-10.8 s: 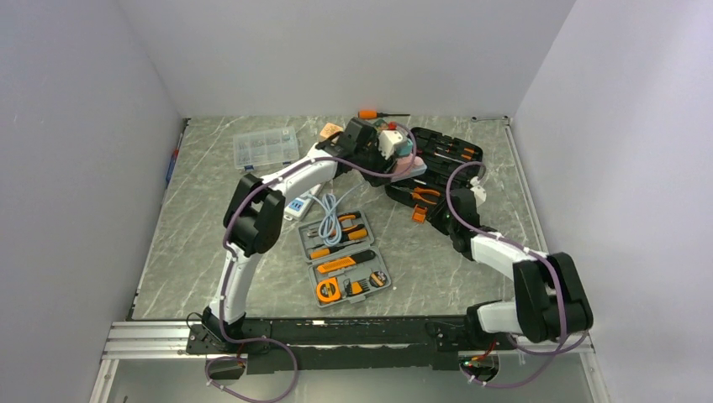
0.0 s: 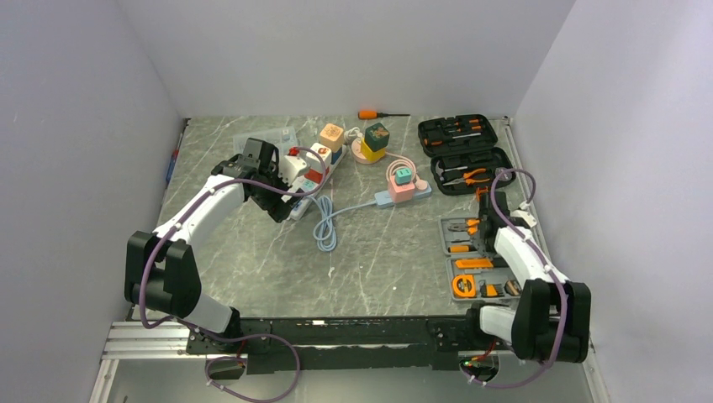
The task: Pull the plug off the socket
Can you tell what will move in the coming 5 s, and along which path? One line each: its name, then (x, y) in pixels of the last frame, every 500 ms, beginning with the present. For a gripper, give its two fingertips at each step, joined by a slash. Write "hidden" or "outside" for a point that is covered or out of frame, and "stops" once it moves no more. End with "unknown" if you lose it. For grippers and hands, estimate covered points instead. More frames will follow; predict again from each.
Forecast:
white power strip with cube adapters: (315, 184) (315, 184) (315, 184) (313, 187) (310, 192) (305, 202) (300, 213) (300, 214) (300, 212) (302, 205) (302, 202)
light blue power strip: (402, 194) (402, 194) (402, 194) (402, 194) (401, 195) (399, 199) (397, 202) stops
light blue plug: (310, 195) hidden hidden hidden (302, 206) (297, 214) (292, 223) (290, 225) (290, 224) (293, 217) (295, 214)
coiled light blue cable: (325, 225) (325, 225) (325, 225) (328, 228) (333, 233) (332, 241) (330, 248) (331, 251) (329, 255) (331, 251) (333, 248)
round pink socket with yellow and green cubes: (371, 145) (371, 145) (371, 145) (370, 147) (369, 151) (366, 155) (363, 158) stops
robot's left gripper: (267, 195)/(287, 216) (267, 198)/(287, 219) (273, 200)/(294, 218) (279, 203)/(299, 219) (272, 217)/(290, 232) (263, 236)/(282, 252) (256, 226)/(277, 246) (237, 205)/(262, 226) (245, 209)/(265, 236) (251, 216)/(266, 248) (265, 228)/(269, 256)
robot's right gripper: (483, 251)/(484, 252) (494, 242)/(495, 245) (467, 203)/(474, 211) (446, 191)/(457, 198) (445, 190)/(451, 194) (411, 207)/(418, 208) (343, 224)/(362, 215) (307, 241)/(322, 225) (305, 239)/(310, 233) (309, 232)/(310, 231) (310, 227)/(311, 226)

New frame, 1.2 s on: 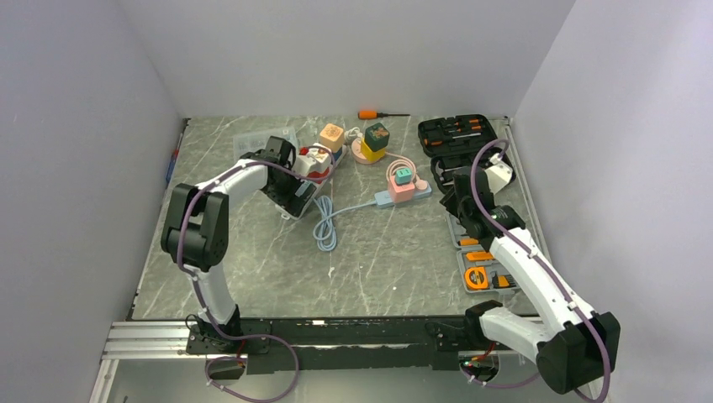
white power strip with cube adapters: (315, 184) (312, 189) (308, 196) (303, 207) (300, 214) (300, 213) (300, 211) (303, 200) (302, 204) (301, 206) (303, 211)
light blue power strip: (402, 194) (402, 194) (400, 196) (398, 200) (395, 203) (394, 204) (393, 205) (393, 205) (393, 207) (392, 210) (391, 212)
pink cube adapter: (401, 187) (400, 188) (398, 190) (395, 193) (393, 195) (392, 195) (392, 197) (393, 198) (393, 199) (391, 202) (390, 206)
light blue plug: hidden hidden (300, 209) (295, 218) (291, 224) (290, 225) (290, 224) (295, 212) (294, 216) (291, 219) (293, 223)
coiled light blue cable: (325, 225) (330, 230) (334, 237) (331, 244) (330, 249) (330, 253) (329, 257) (332, 247) (334, 249) (333, 252) (336, 258)
round pink socket with yellow and green cubes: (371, 145) (370, 149) (367, 153) (365, 156) (363, 158) (363, 158) (362, 158) (362, 158) (359, 163) stops
robot's left gripper: (278, 198)/(299, 215) (279, 207)/(297, 221) (267, 227)/(286, 243) (261, 238)/(282, 258) (244, 207)/(268, 227) (240, 206)/(264, 230) (246, 211)/(265, 241) (258, 223)/(267, 254) (268, 223)/(271, 248) (274, 222)/(274, 238) (275, 234)/(275, 240)
robot's right gripper: (450, 195)/(461, 203) (445, 189)/(455, 195) (438, 195)/(444, 198) (379, 217)/(391, 215) (320, 235)/(338, 221) (301, 244)/(315, 228) (307, 236)/(308, 235) (309, 224)/(310, 224) (309, 228)/(310, 228) (306, 232)/(307, 231) (307, 241)/(308, 239)

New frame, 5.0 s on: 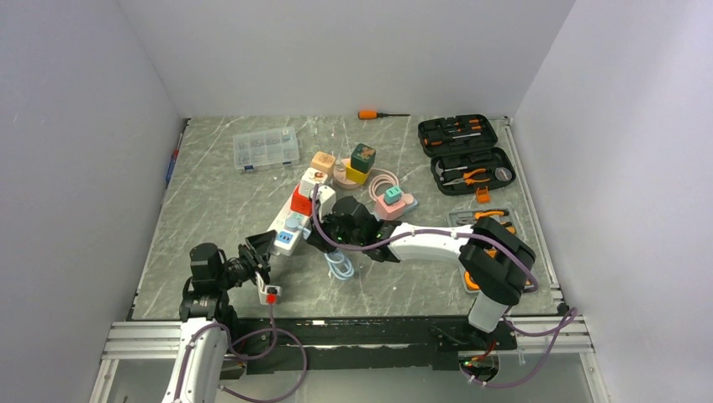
white power strip with cube adapters: (303, 212) (302, 212) (301, 212) (301, 212) (300, 212) (300, 213) (299, 210) (295, 201) (294, 207) (290, 215) (287, 219)
light blue plug: (293, 224) (292, 225) hidden hidden hidden hidden hidden hidden hidden (325, 263) (325, 263)
coiled light blue cable: (336, 258) (336, 261) (330, 264) (330, 266) hidden hidden hidden hidden (368, 294) stops
robot's left gripper: (275, 234)/(275, 240) (273, 235)/(273, 242) (272, 234)/(272, 241) (273, 234)/(272, 242) (273, 236)/(271, 243) (273, 238)/(271, 245) (272, 239)/(269, 246) (268, 223)/(266, 230) (269, 235)/(262, 250) (251, 229)/(247, 261) (230, 208)/(247, 243)
robot's right gripper: (306, 242)/(309, 239) (299, 247)/(309, 234) (299, 239)/(307, 226) (301, 234)/(305, 228) (304, 230)/(305, 229) (305, 231)/(305, 230) (315, 211)/(316, 210) (333, 252)/(333, 251) (339, 275)/(352, 260) (345, 255)/(367, 240) (360, 222)/(387, 215)

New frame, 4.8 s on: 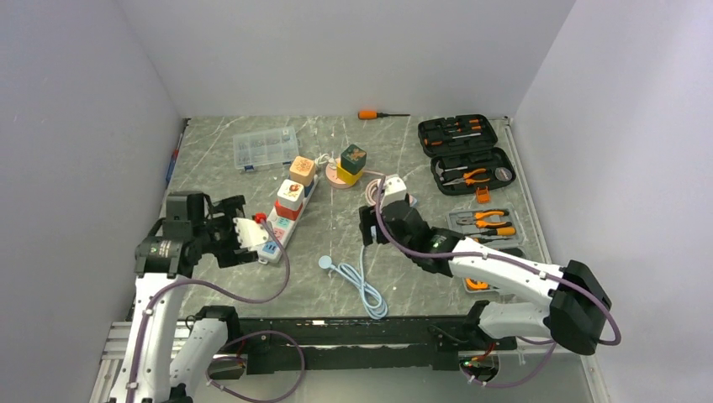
light blue power strip: (390, 217) (390, 217) (390, 217) (394, 220) (397, 221) (400, 219) (402, 217) stops
pink cube adapter: (392, 209) (392, 209) (392, 209) (397, 210) (401, 210) hidden hidden hidden hidden (408, 207) hidden
light blue plug: (325, 263) (325, 263) (325, 263) (334, 265) (340, 267) stops
robot's left gripper: (238, 211)/(247, 247) (226, 211)/(249, 243) (233, 211)/(255, 240) (259, 206)/(275, 238) (304, 193)/(315, 225) (358, 190)/(370, 218) (381, 191)/(398, 216) (388, 198)/(406, 222) (386, 206)/(406, 228) (388, 206)/(408, 226) (392, 208)/(407, 223)
robot's right gripper: (360, 226)/(386, 217) (359, 232)/(386, 226) (352, 238)/(373, 232) (364, 256)/(367, 255) (372, 255)/(396, 251) (427, 197)/(446, 204) (436, 184)/(455, 195) (428, 194)/(434, 197) (422, 192)/(423, 192) (412, 198)/(412, 198) (414, 198)/(423, 202)

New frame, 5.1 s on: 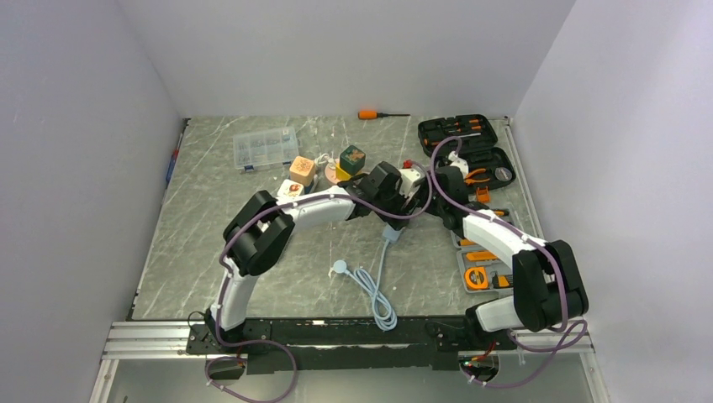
light blue power strip: (404, 215) (384, 223) (385, 216) (389, 211) (393, 207) (395, 202) (395, 197) (395, 192) (409, 201) (409, 207) (409, 213)
pink cube adapter: hidden (388, 212) (386, 204) (387, 198) (389, 193) (389, 189) (388, 184) (386, 182) (379, 174) (369, 198) (362, 221)
light blue plug: (340, 267) (314, 275) (304, 276) (304, 273) (305, 270) (306, 267) (308, 264) (313, 258) (320, 253) (322, 251) (325, 250)
coiled light blue cable: (377, 299) (356, 297) (351, 295) (350, 292) (351, 288) (352, 285) (353, 282) (355, 280) (356, 281) (355, 283) (354, 286)
robot's left gripper: (391, 208)/(406, 223) (366, 217)/(378, 231) (369, 206)/(382, 217) (375, 204)/(388, 210) (376, 199)/(390, 205) (376, 196)/(389, 199) (376, 194)/(389, 196) (373, 192)/(387, 194) (367, 183)/(380, 184) (353, 181)/(364, 185) (348, 222)/(358, 236)
robot's right gripper: (414, 197)/(427, 203) (415, 207)/(431, 215) (402, 222)/(417, 231) (372, 223)/(387, 226) (370, 216)/(385, 221) (368, 214)/(380, 219) (369, 207)/(380, 212) (378, 206)/(384, 210) (391, 219)/(397, 223) (395, 224)/(401, 228) (394, 237)/(400, 240)

